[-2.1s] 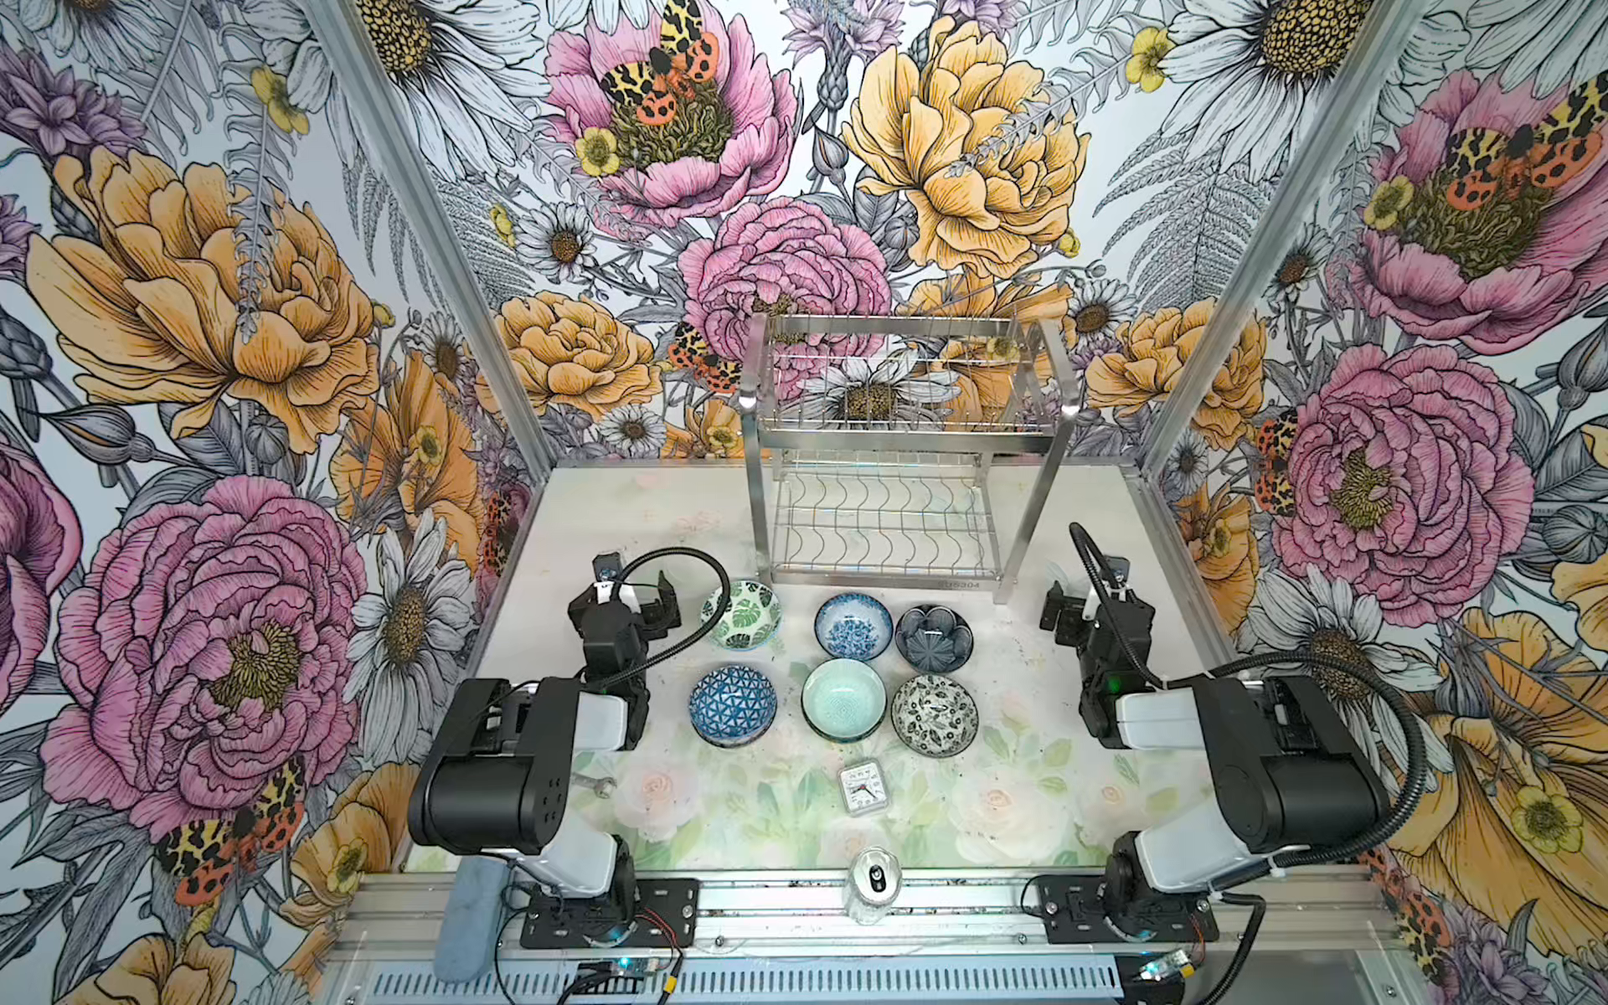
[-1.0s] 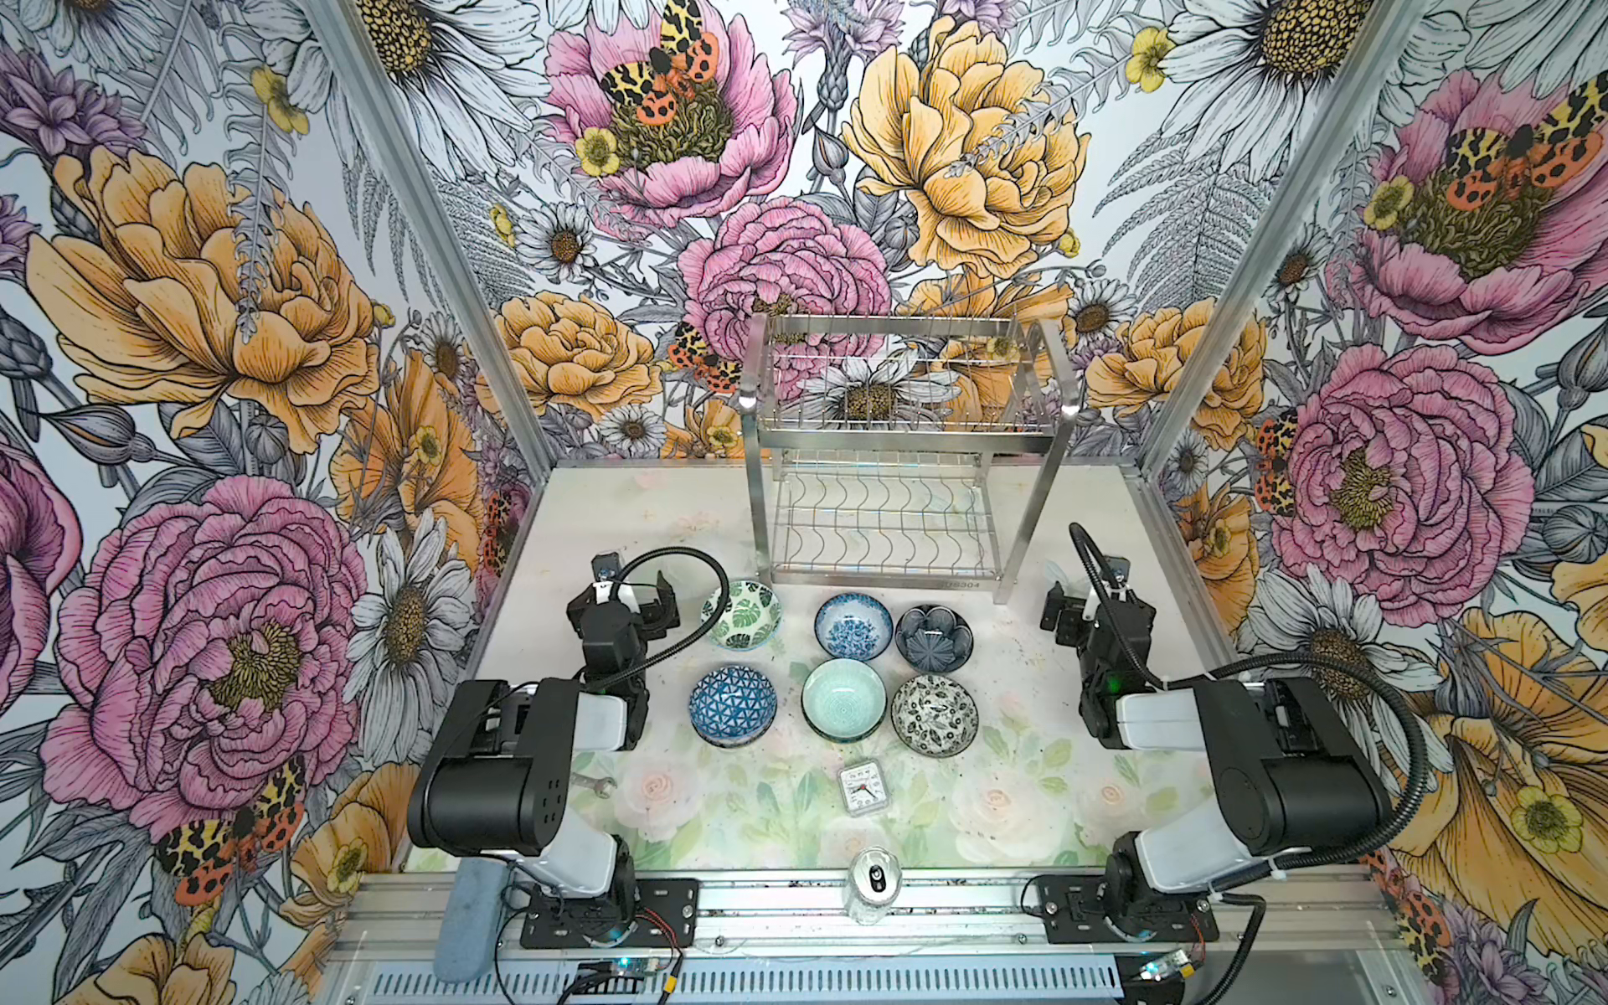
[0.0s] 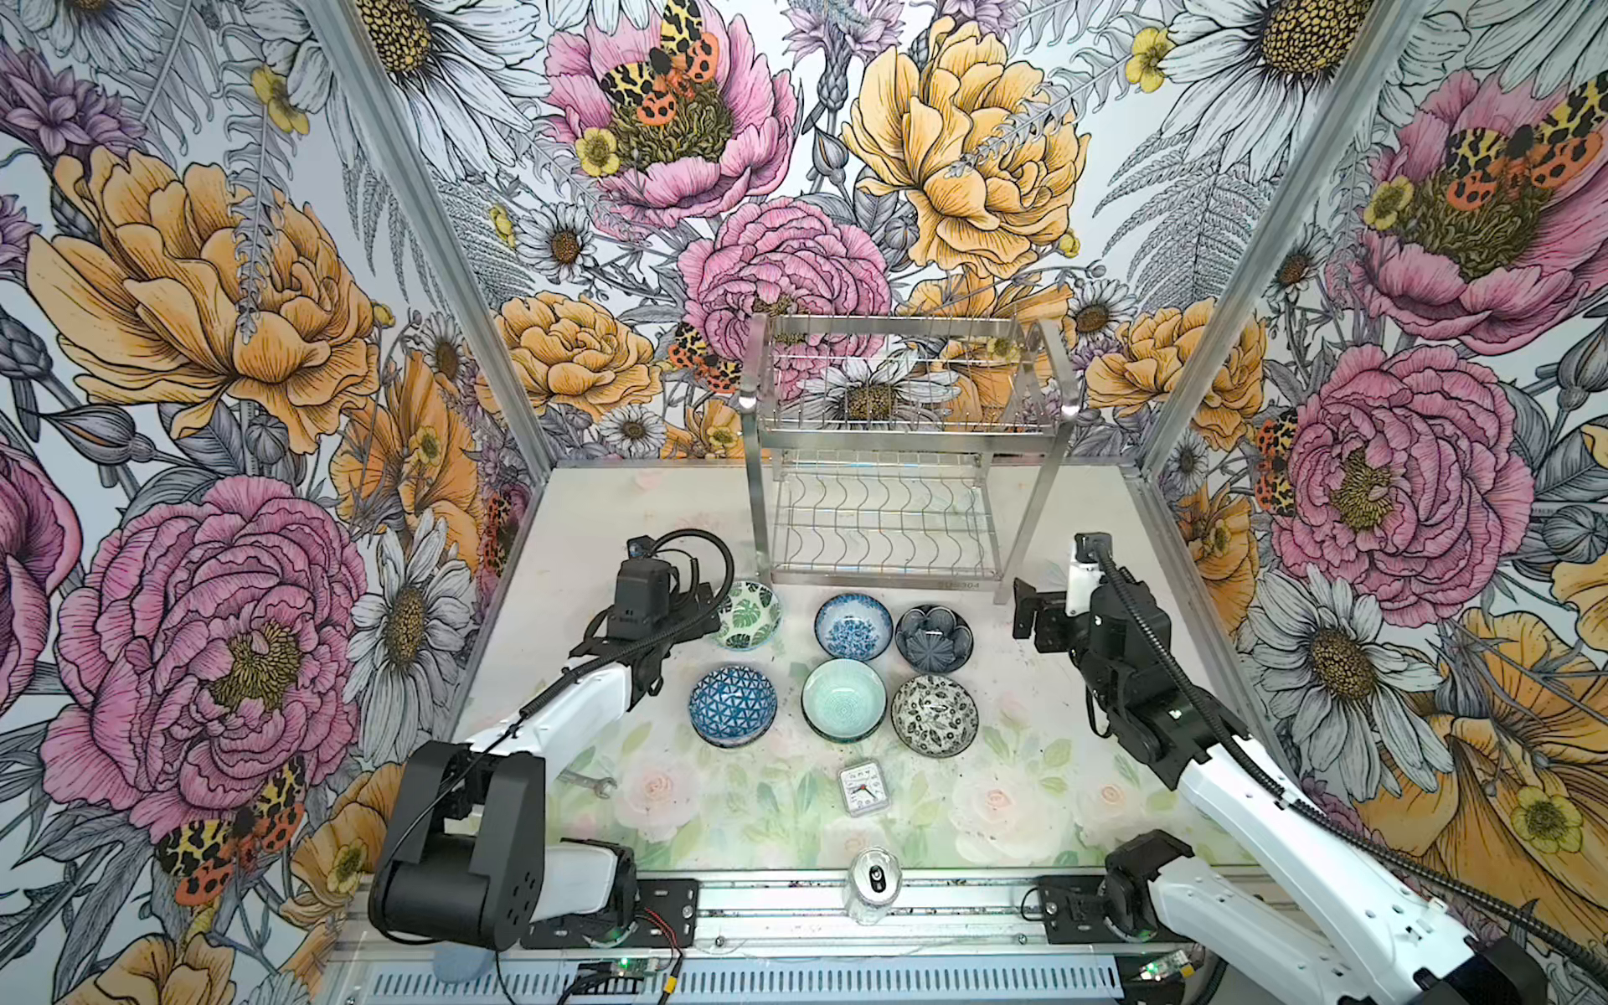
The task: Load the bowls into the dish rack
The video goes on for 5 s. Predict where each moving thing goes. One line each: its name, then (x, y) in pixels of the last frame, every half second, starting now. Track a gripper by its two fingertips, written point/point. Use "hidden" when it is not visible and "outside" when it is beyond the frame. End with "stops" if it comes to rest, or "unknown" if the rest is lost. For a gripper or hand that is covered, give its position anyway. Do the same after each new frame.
green leaf-patterned bowl: (741, 613) (742, 613) (744, 613) (756, 593) (775, 584) (804, 592) (832, 600) (863, 595) (884, 580) hidden hidden
left gripper: (686, 578)/(713, 595) (699, 593)/(717, 607) (711, 608)/(721, 618) (716, 589)/(726, 599) (730, 581)/(740, 590) (757, 587)/(767, 596) (785, 594)/(795, 602) (761, 582)/(780, 584) (703, 559)/(736, 554) (708, 563)/(741, 556) (703, 548)/(736, 542)
right gripper: (1015, 583)/(1058, 593) (1007, 589)/(1043, 598) (1000, 595)/(1028, 603) (975, 589)/(995, 614) (949, 586)/(964, 619) (923, 587)/(936, 614) (897, 587)/(909, 609) (888, 585)/(899, 597) (905, 563)/(919, 568) (927, 521)/(941, 524) (947, 483)/(963, 485)

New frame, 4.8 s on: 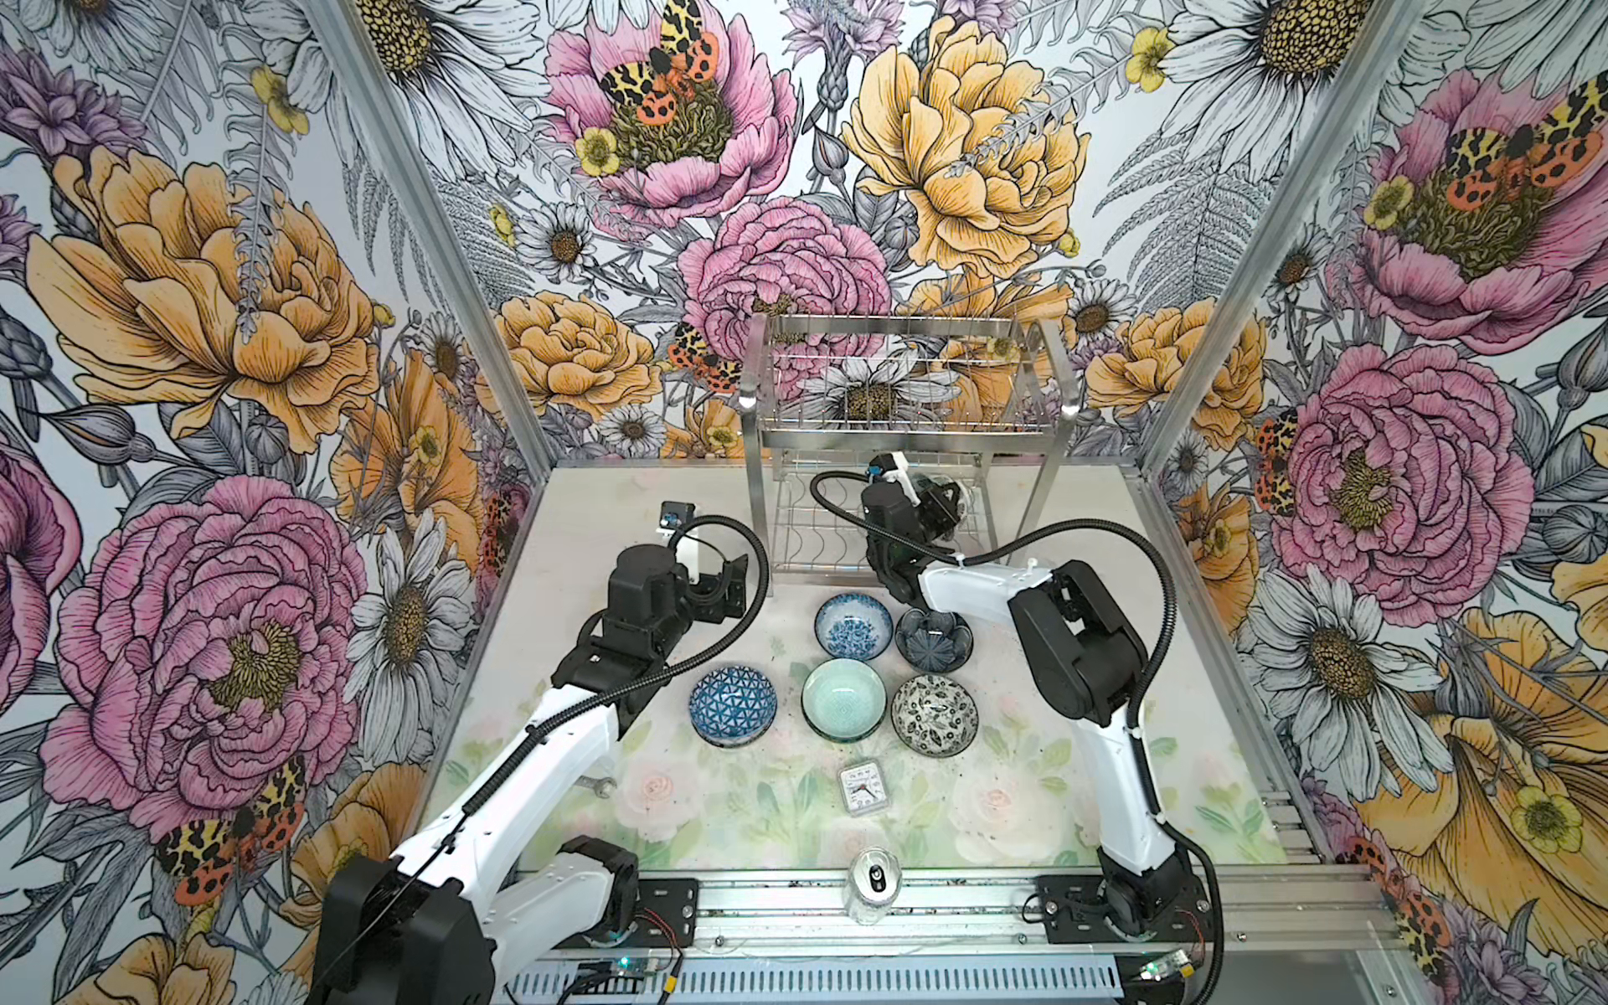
left gripper: (711, 565)/(744, 558) (691, 523)/(724, 518) (681, 530)/(711, 525) (681, 531)/(711, 526) (681, 532)/(711, 527) (681, 533)/(711, 528) (694, 536)/(724, 531) (756, 567)/(780, 582) (804, 597)/(823, 619) (818, 616)/(835, 629) (827, 626)/(837, 631)
right gripper: (940, 495)/(955, 497) (957, 465)/(975, 467) (957, 465)/(975, 467) (956, 464)/(978, 466) (956, 463)/(982, 466) (950, 467)/(981, 464) (932, 513)/(975, 495) (995, 546)/(1012, 568) (1025, 566)/(1027, 603) (1023, 574)/(1026, 612) (1025, 580)/(1028, 618)

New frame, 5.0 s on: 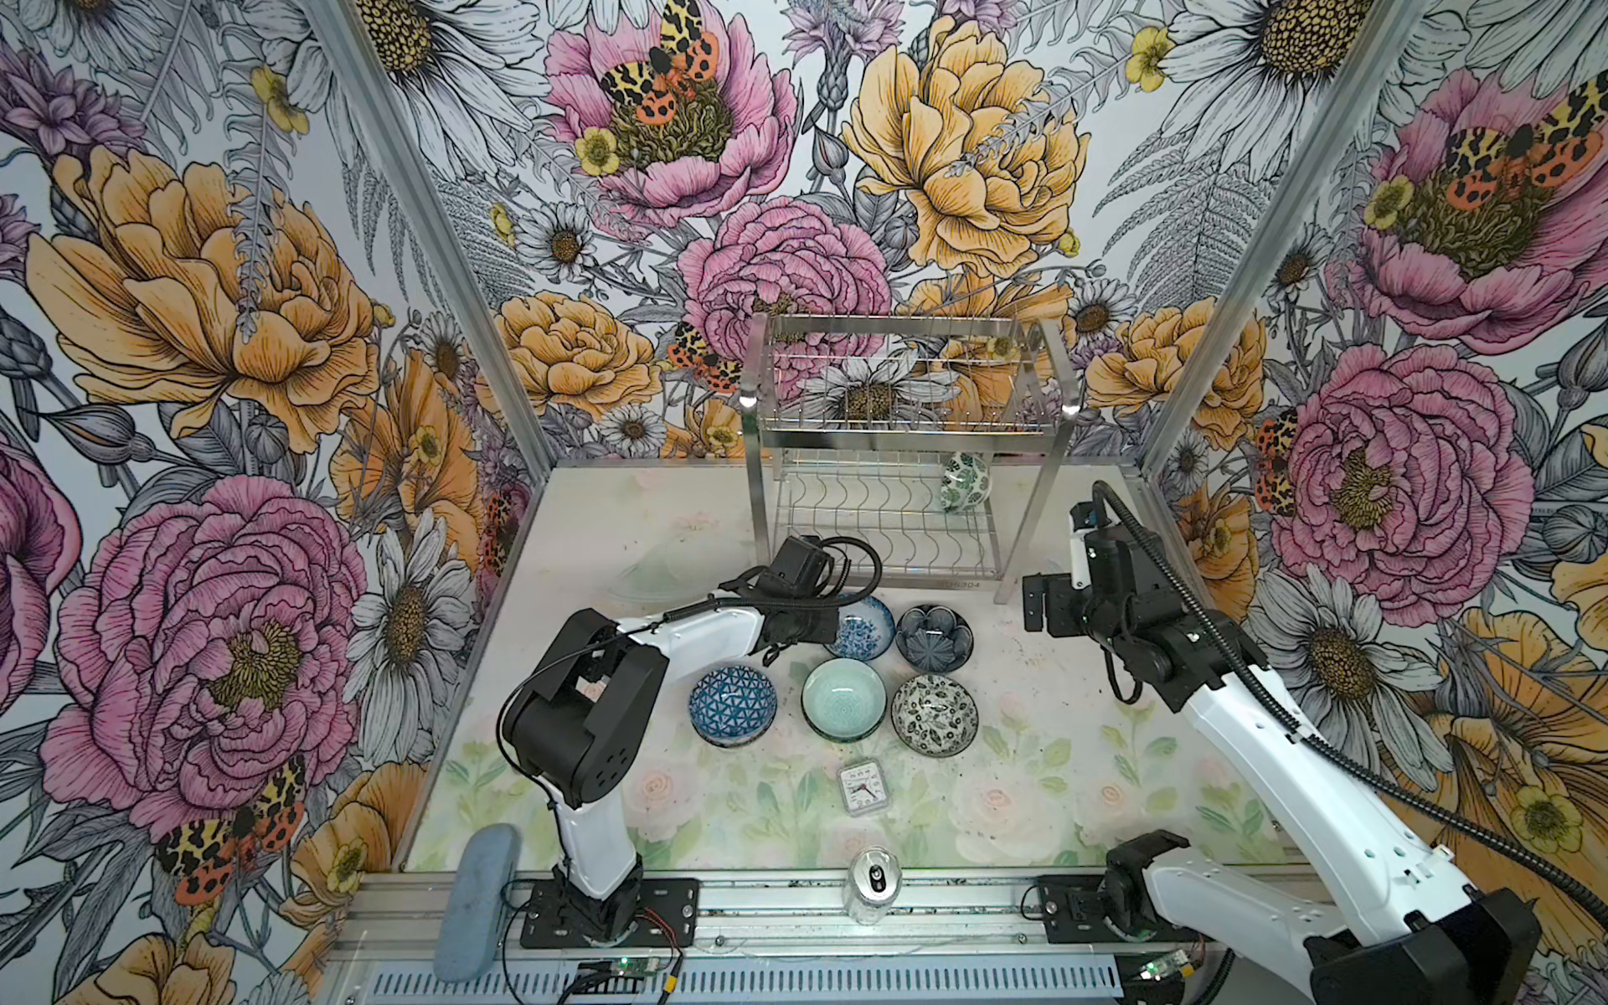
blue and white floral bowl: (857, 628) (842, 621) (854, 587) (867, 582) (871, 581) (874, 580) (905, 579) hidden hidden hidden (962, 528)
left gripper: (827, 626)/(837, 631) (809, 616)/(819, 621) (817, 582)/(827, 587) (831, 577)/(841, 582) (834, 578)/(844, 583) (827, 570)/(849, 578) (778, 576)/(808, 578) (732, 581)/(764, 579) (703, 574)/(733, 568) (687, 568)/(716, 560) (673, 568)/(703, 560)
right gripper: (1025, 580)/(1028, 618) (1025, 583)/(1030, 621) (948, 570)/(967, 612) (900, 560)/(917, 598) (896, 570)/(907, 595) (900, 578)/(910, 593) (930, 587)/(942, 597) (975, 560)/(991, 563) (976, 531)/(992, 533) (962, 521)/(977, 525) (962, 515)/(977, 520)

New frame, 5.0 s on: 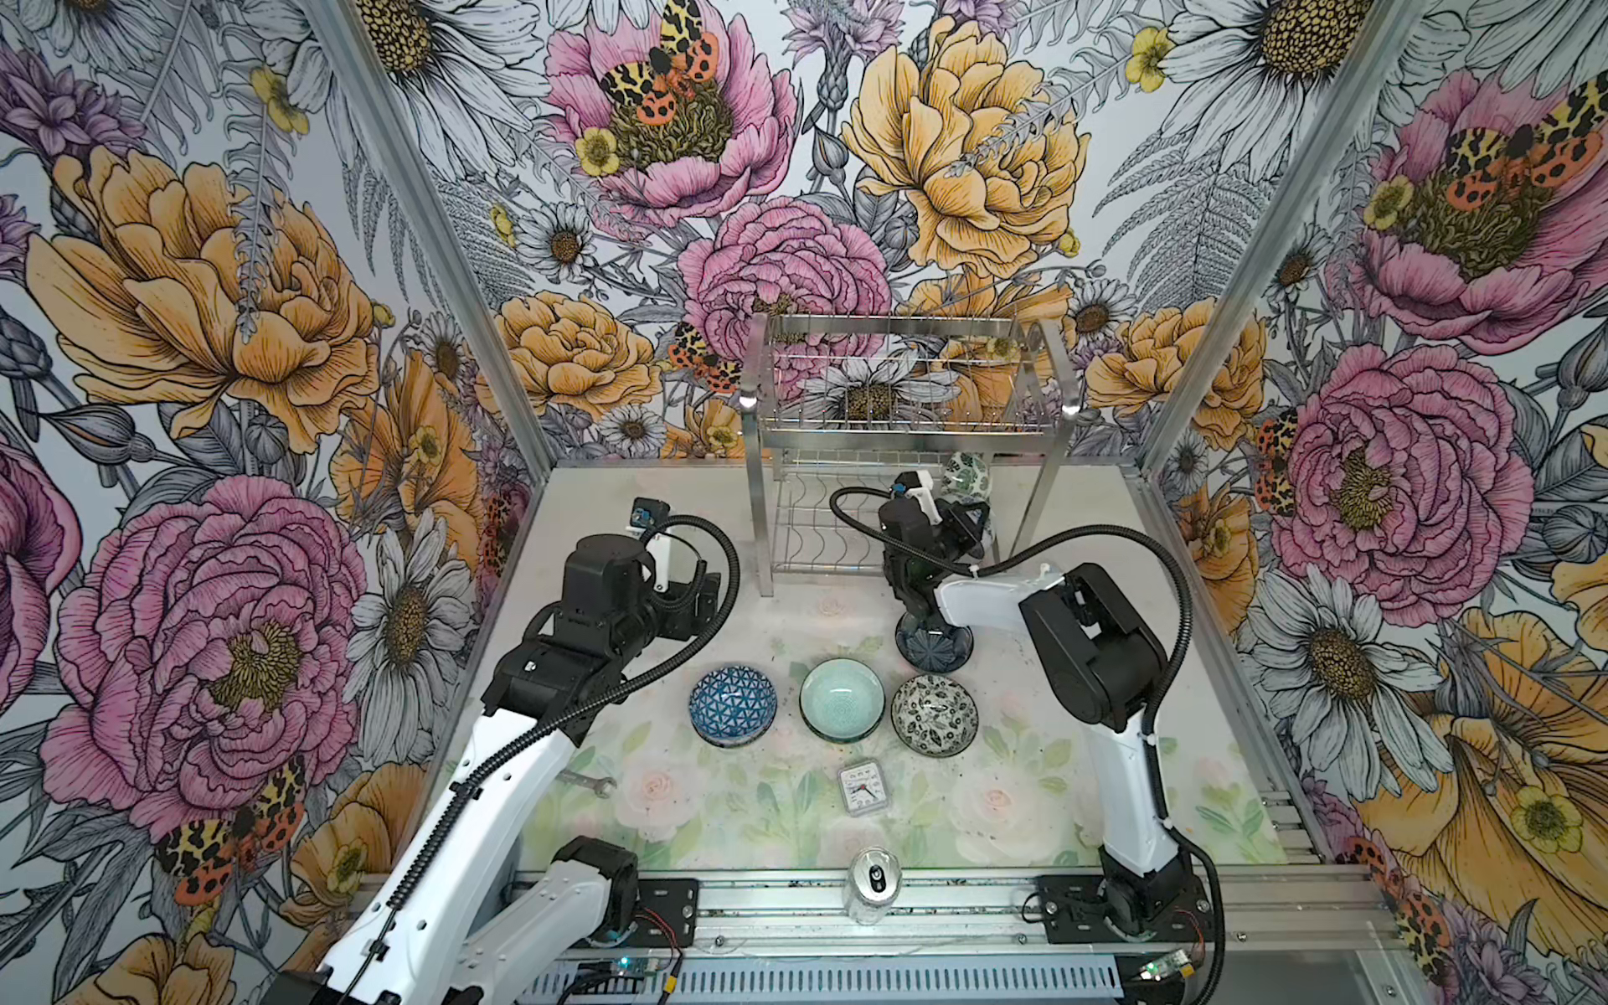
left gripper: (673, 568)/(703, 560) (673, 570)/(701, 562) (673, 570)/(701, 563) (673, 570)/(701, 563) (673, 570)/(701, 563) (720, 574)/(747, 569) (811, 579)/(835, 585) (900, 588)/(917, 611) (904, 621)/(921, 631) (902, 632)/(916, 638) (894, 625)/(906, 630)
right gripper: (962, 515)/(977, 520) (967, 515)/(981, 520) (964, 515)/(984, 522) (967, 509)/(994, 517) (964, 508)/(994, 513) (970, 541)/(989, 563) (988, 580)/(996, 620) (997, 593)/(1005, 633) stops

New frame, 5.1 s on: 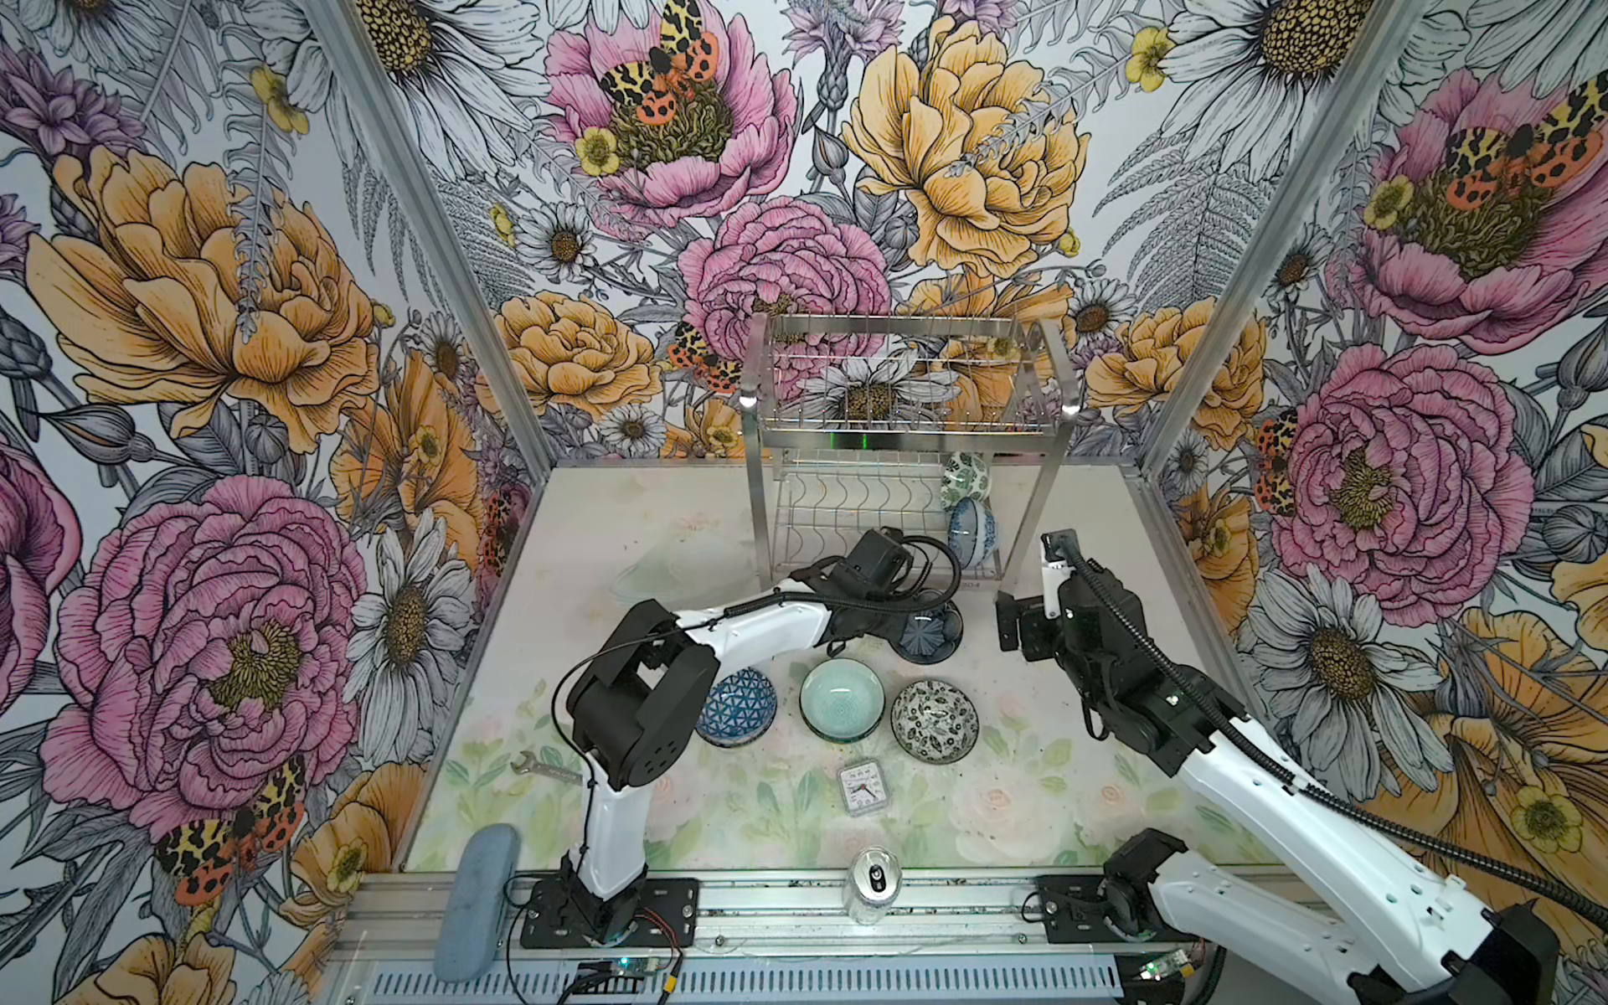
dark navy patterned bowl: (925, 631) (917, 589) (909, 568) (907, 563) (914, 560) (904, 535) (915, 518) (909, 485) (915, 477) stops
left gripper: (892, 623)/(904, 628) (885, 585)/(897, 590) (877, 565)/(889, 570) (869, 560)/(884, 565) (844, 550)/(869, 553) (729, 555)/(759, 550) (700, 558)/(731, 553) stops
right gripper: (1000, 595)/(1005, 636) (961, 576)/(967, 612) (937, 568)/(945, 595) (930, 570)/(937, 585) (932, 570)/(940, 583) (914, 533)/(927, 540) (920, 502)/(935, 507) (910, 468)/(926, 471) stops

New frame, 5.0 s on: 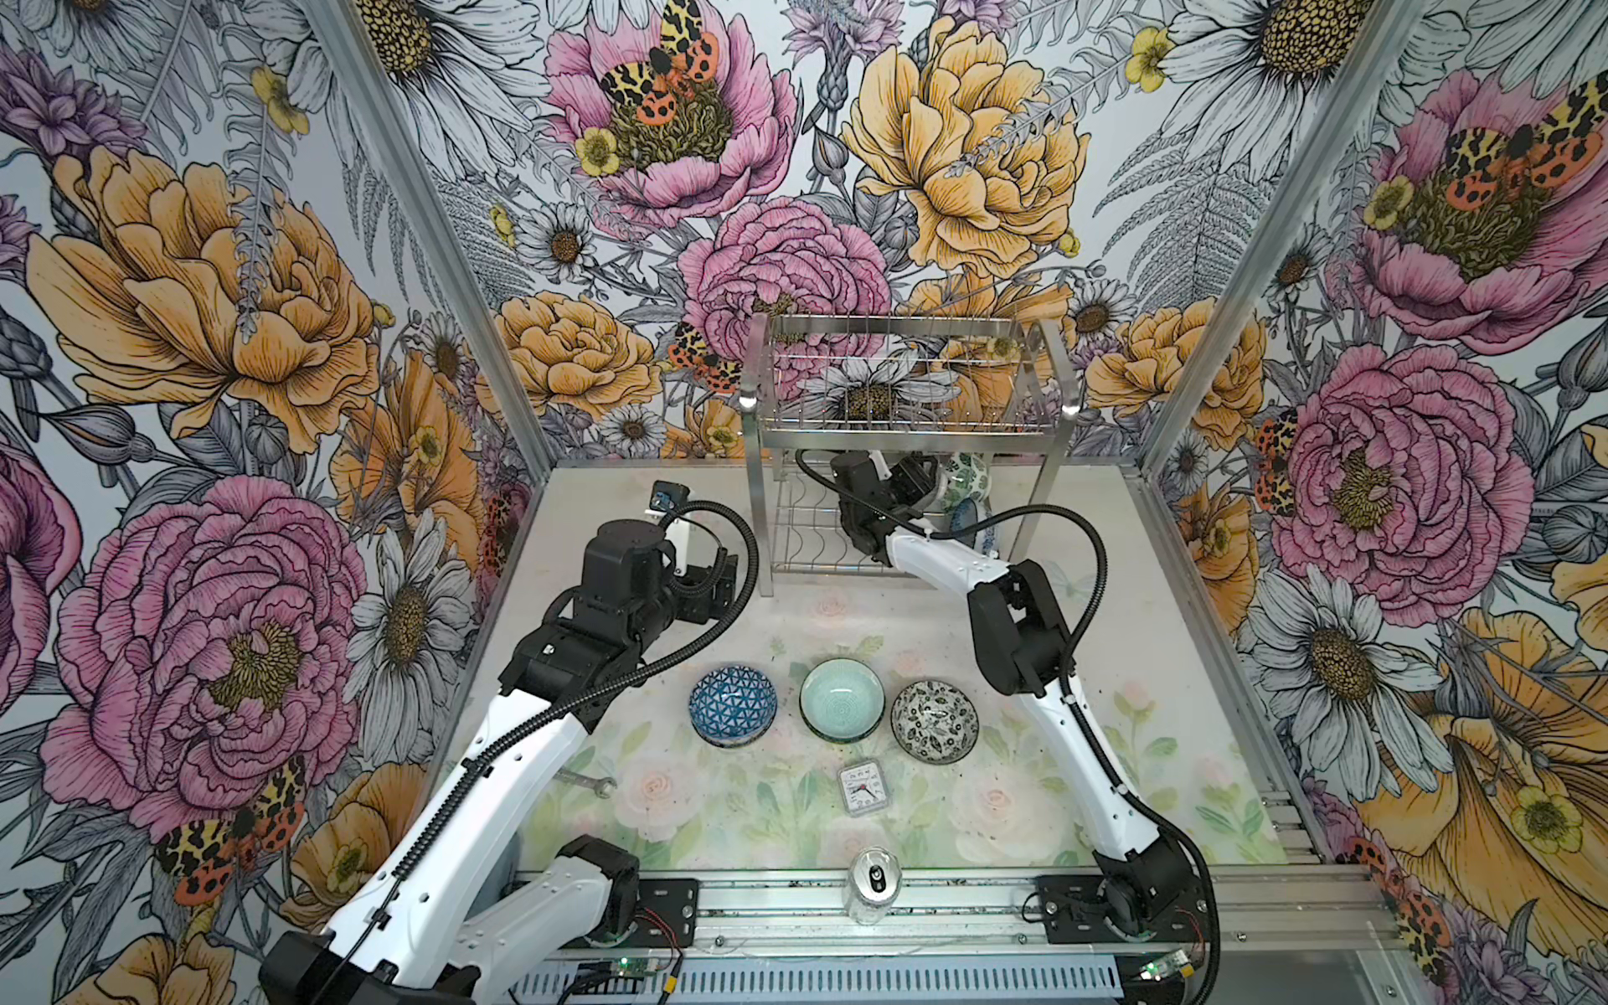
left gripper: (696, 555)/(726, 550) (696, 555)/(726, 550) (701, 550)/(731, 545) (696, 628)/(726, 638) (701, 688)/(729, 698) stops
right gripper: (907, 462)/(937, 467) (922, 470)/(952, 467) (935, 523)/(965, 533) (909, 558)/(937, 583) (930, 573)/(945, 608) (933, 574)/(945, 611) stops

